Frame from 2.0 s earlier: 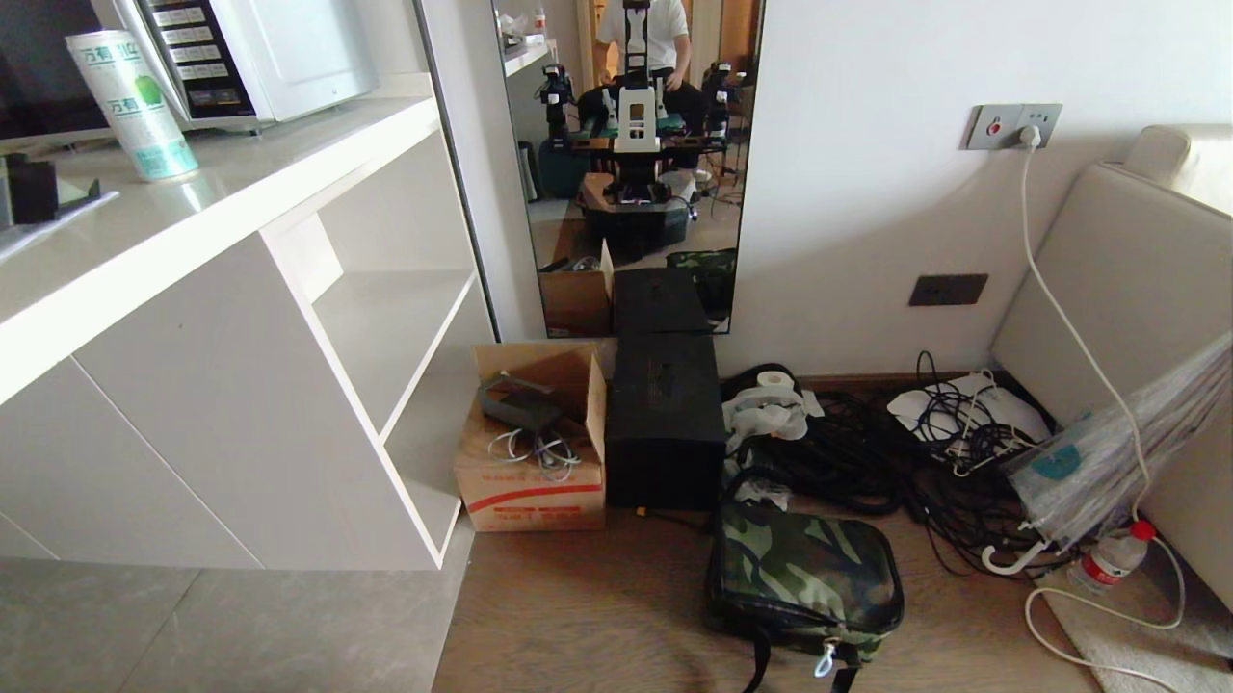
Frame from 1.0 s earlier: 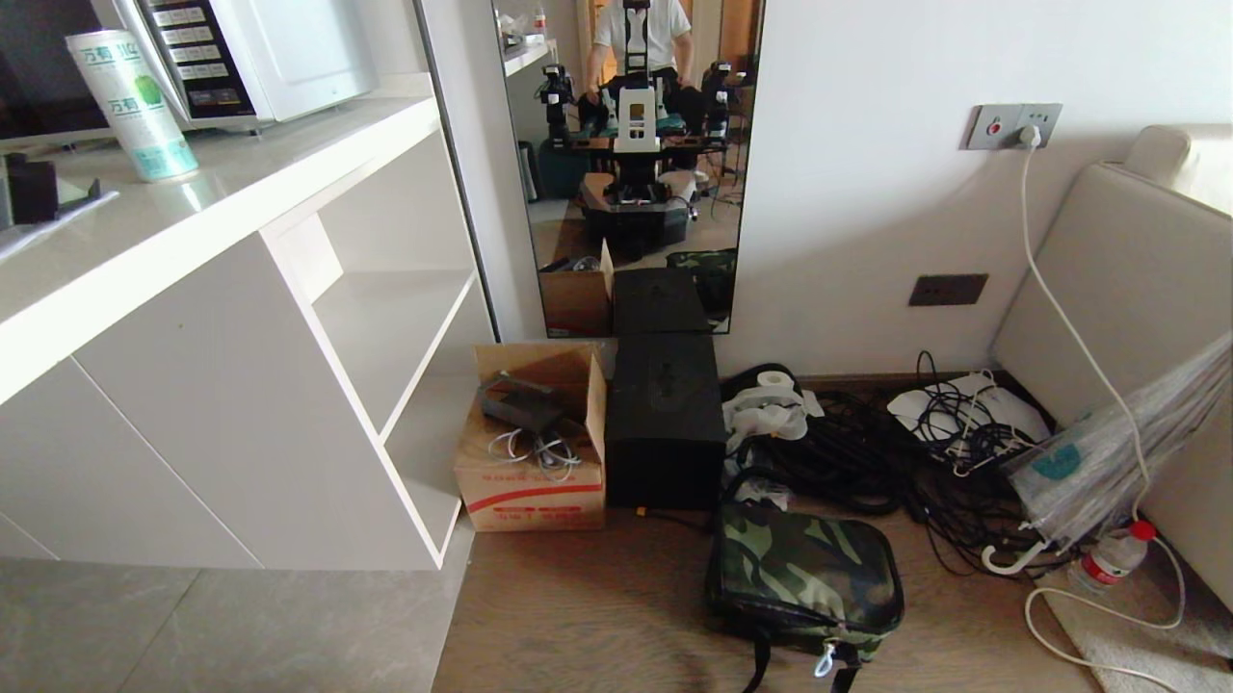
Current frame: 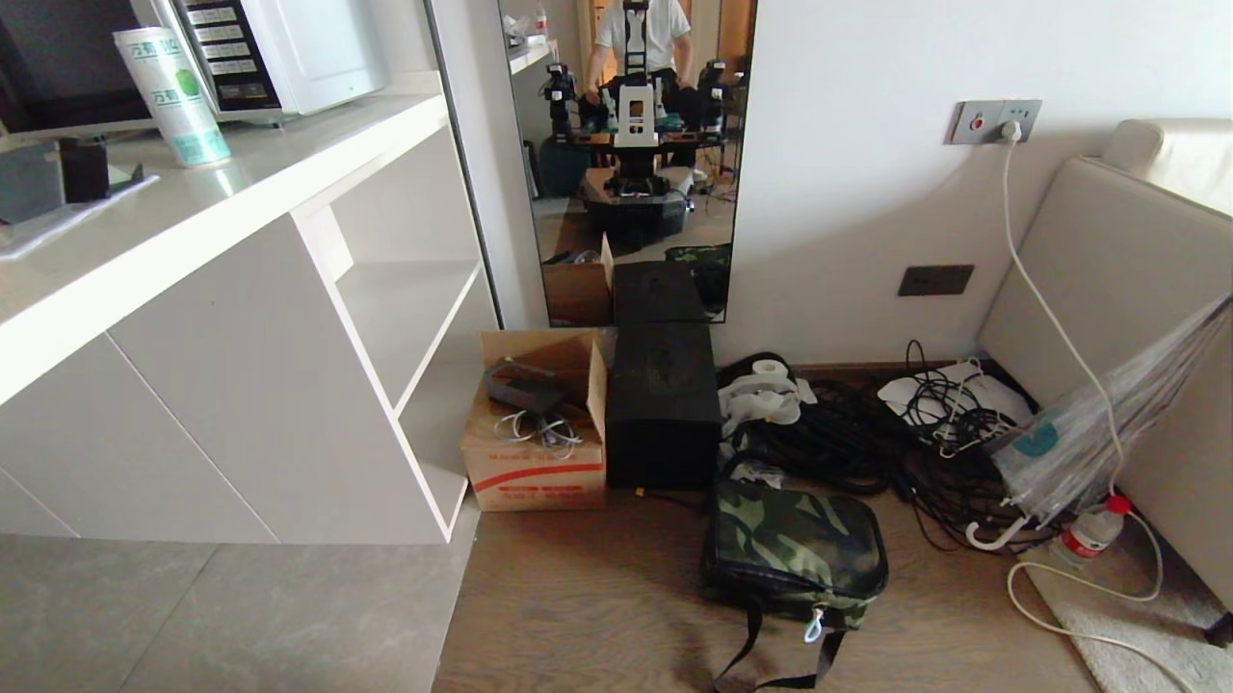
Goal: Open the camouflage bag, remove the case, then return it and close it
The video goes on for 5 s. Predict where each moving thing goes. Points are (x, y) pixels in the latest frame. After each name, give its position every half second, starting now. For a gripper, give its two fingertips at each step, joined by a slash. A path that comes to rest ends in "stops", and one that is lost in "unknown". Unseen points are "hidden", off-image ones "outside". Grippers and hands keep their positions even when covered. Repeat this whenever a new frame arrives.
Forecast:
camouflage bag: (794, 552) (794, 550) (795, 547) (797, 521) (800, 491) (808, 462) (817, 436) (827, 409) (838, 383) (855, 356) (874, 332)

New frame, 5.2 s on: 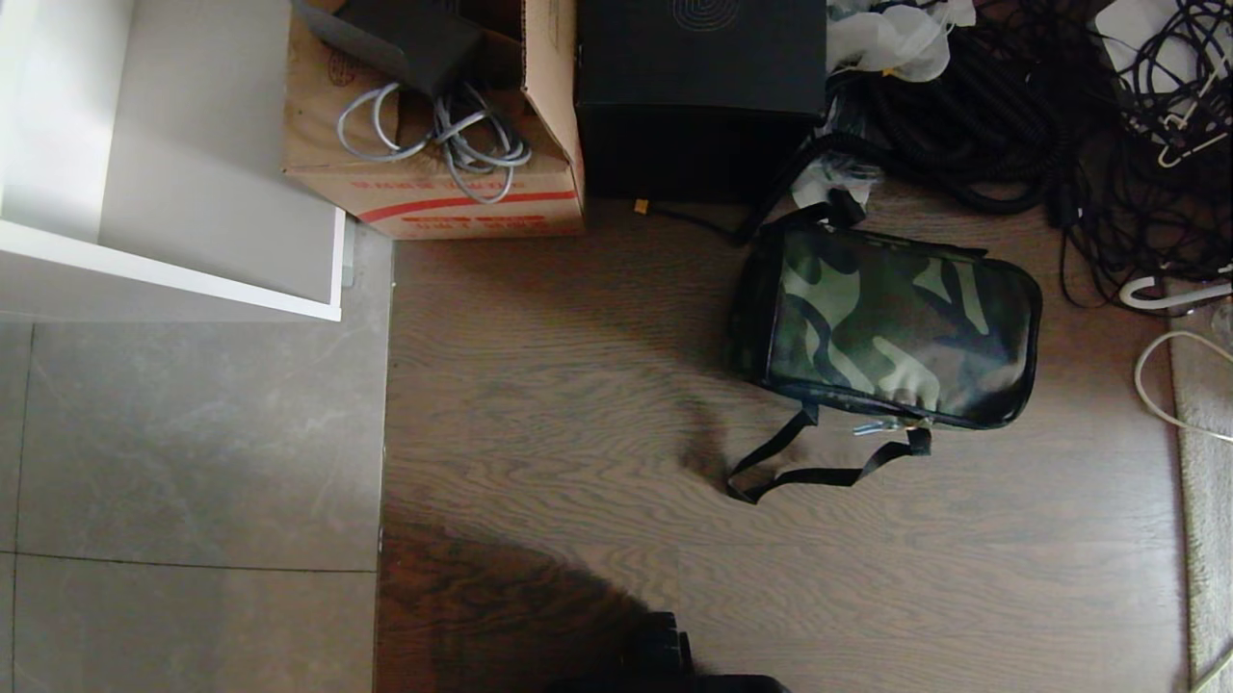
camouflage bag: (882, 323) (893, 305) (901, 292) stops
robot's right gripper: outside outside outside outside outside outside (1071, 494)/(1073, 494) (959, 404)/(960, 404) (908, 448)/(909, 448) (907, 428)/(927, 428) (889, 404)/(934, 401)

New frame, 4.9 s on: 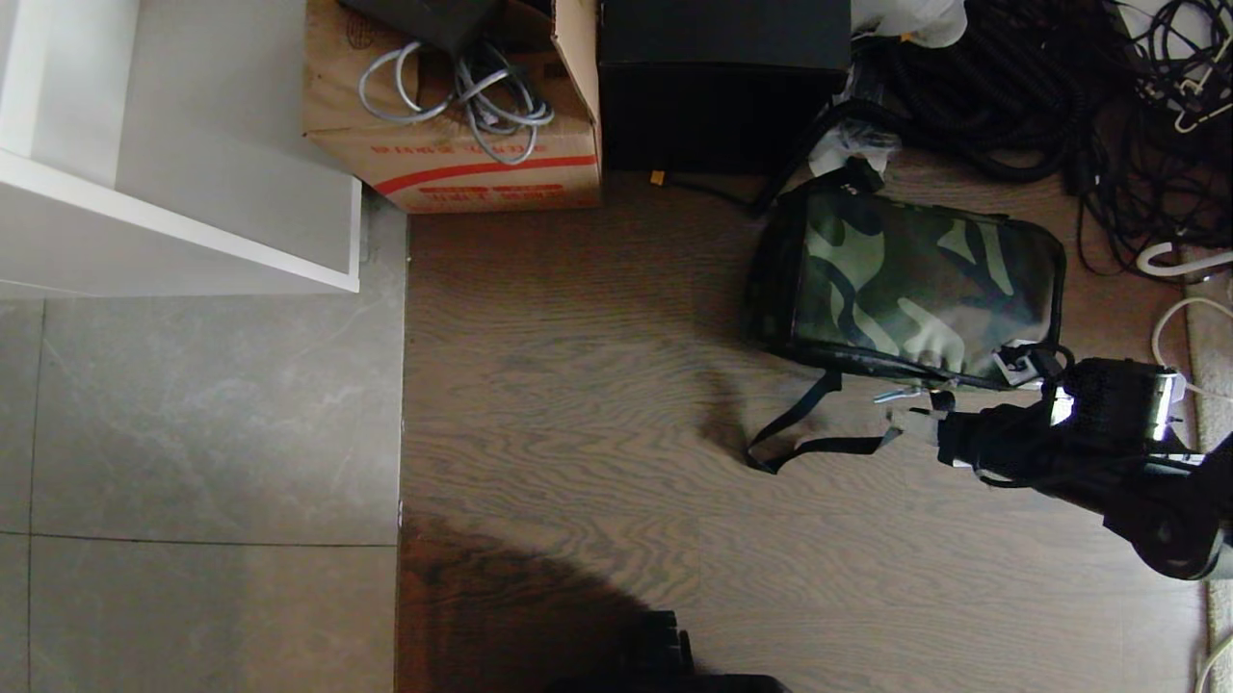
robot's right gripper: (894, 407)/(934, 405) (882, 395)/(933, 391) (877, 392)/(932, 387) (882, 389)/(931, 381) (905, 390)/(906, 390) (913, 401)/(915, 400) (905, 410)/(932, 401) (891, 395)/(937, 386) (886, 393)/(939, 386) (868, 379)/(919, 376) (885, 384)/(892, 383)

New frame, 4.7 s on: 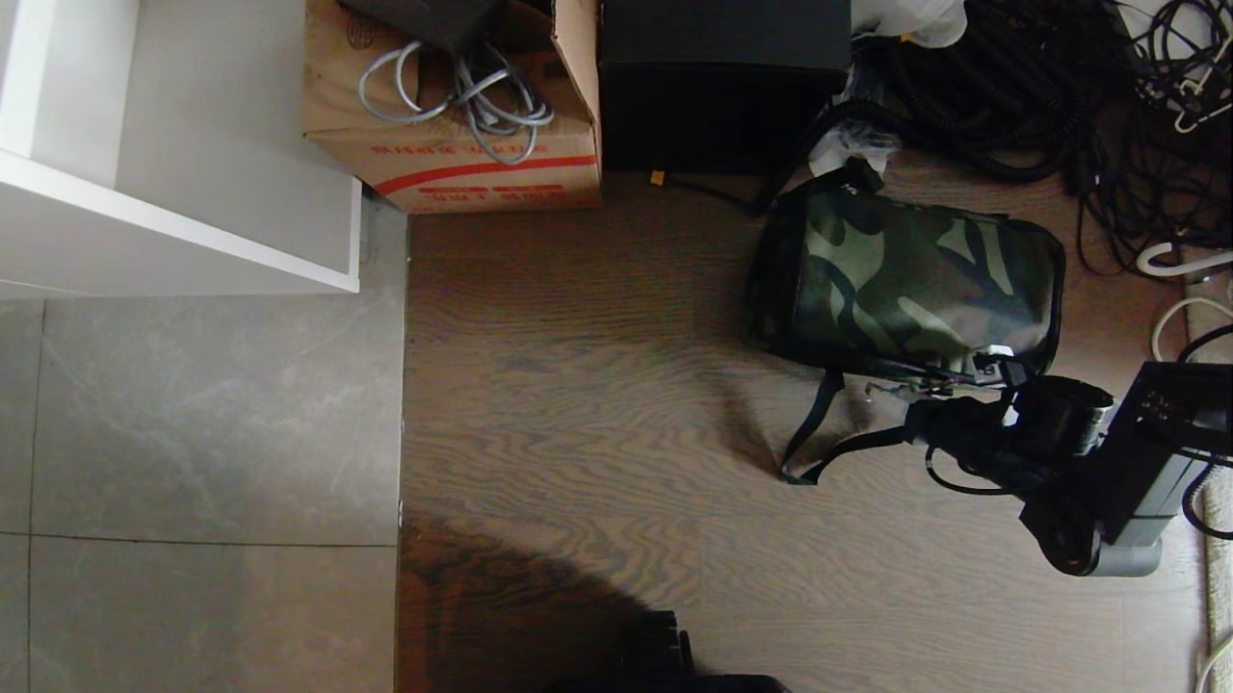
robot's right gripper: (874, 383)/(907, 381) (886, 387)/(887, 386) (887, 396)/(888, 396) (898, 388)/(901, 387) (889, 410)/(927, 395) (888, 400)/(940, 379) (892, 400)/(937, 382) (912, 395)/(914, 394) (931, 423)/(932, 422) (955, 434)/(957, 433) (975, 425)/(976, 424)

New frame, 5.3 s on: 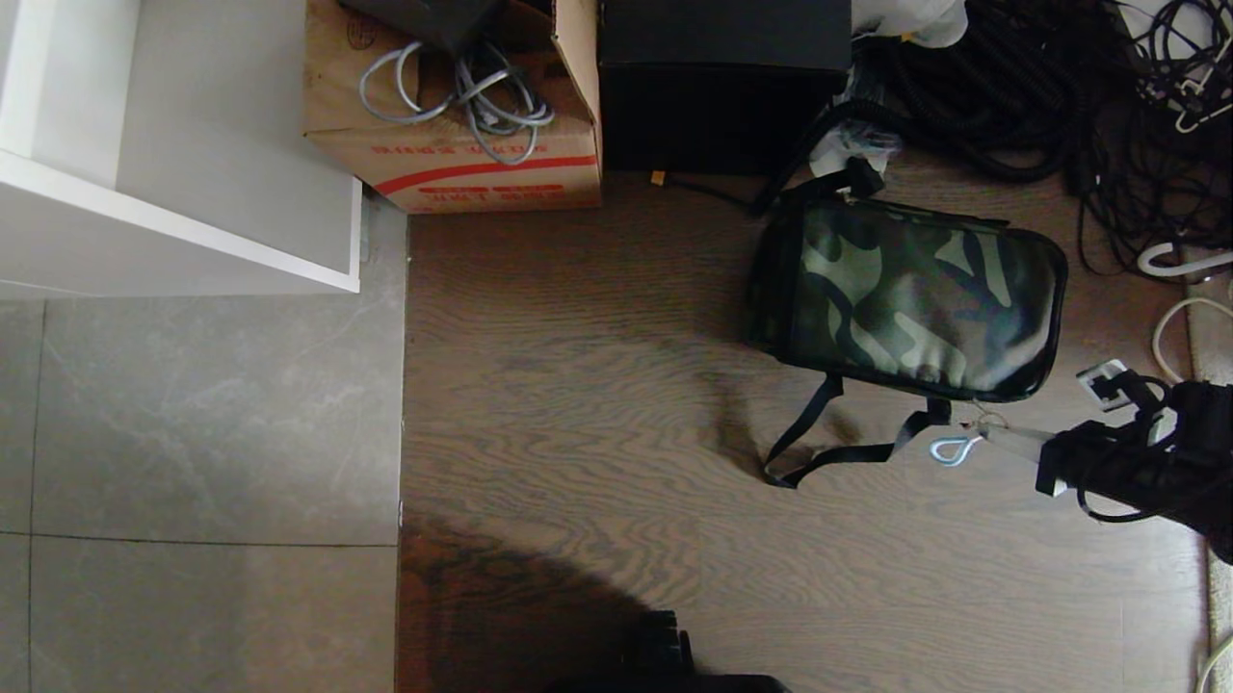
robot's right gripper: (989, 424)/(990, 423) (1003, 408)/(1005, 407) (1028, 414)/(1030, 413) (1050, 413)/(1051, 413) (1064, 410)/(1065, 410) (1073, 400)/(1074, 399) (1079, 375)/(1080, 374) (1083, 356)/(1084, 355) (1076, 351)/(1077, 351) (1080, 357)/(1081, 357) (1093, 366)/(1093, 366)

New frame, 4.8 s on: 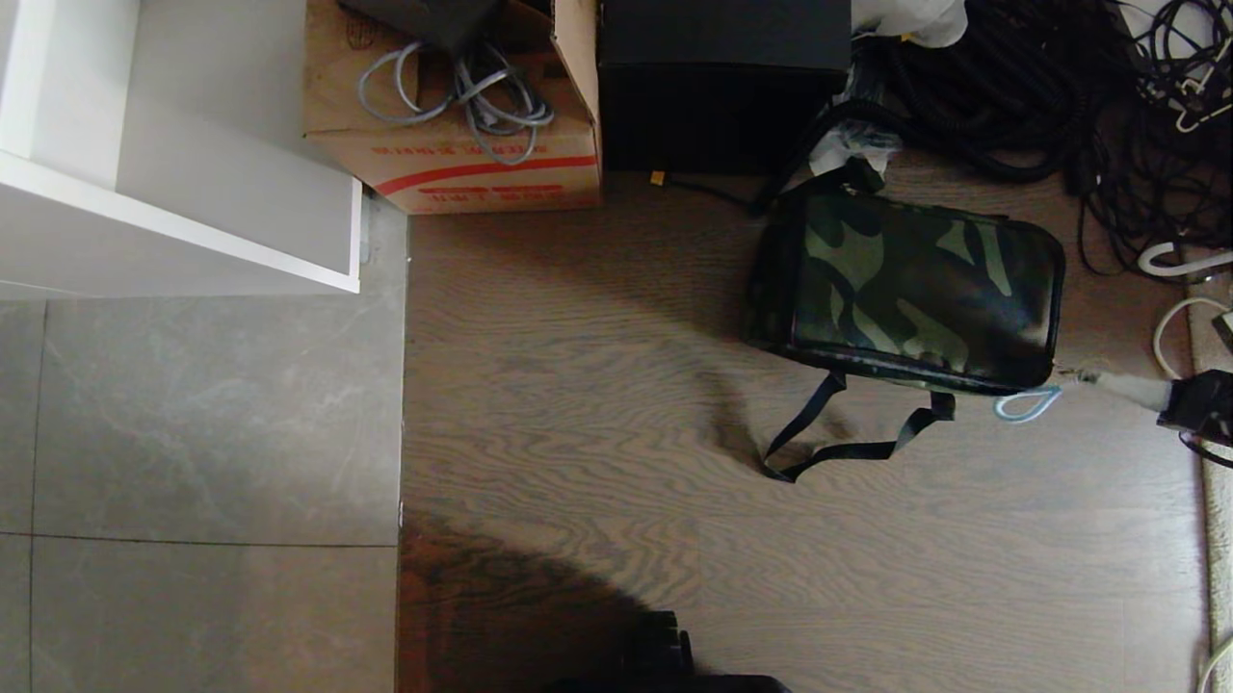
robot's right gripper: (1088, 370)/(1088, 370) (1096, 357)/(1096, 357) (1094, 347)/(1094, 347) (1086, 336)/(1085, 337) (1089, 328)/(1088, 329) (1100, 325)/(1099, 326) (1099, 316)/(1098, 318) (1096, 295)/(1095, 297) (1089, 279)/(1088, 281) (1125, 271)/(1124, 273) (1132, 271)/(1131, 273)

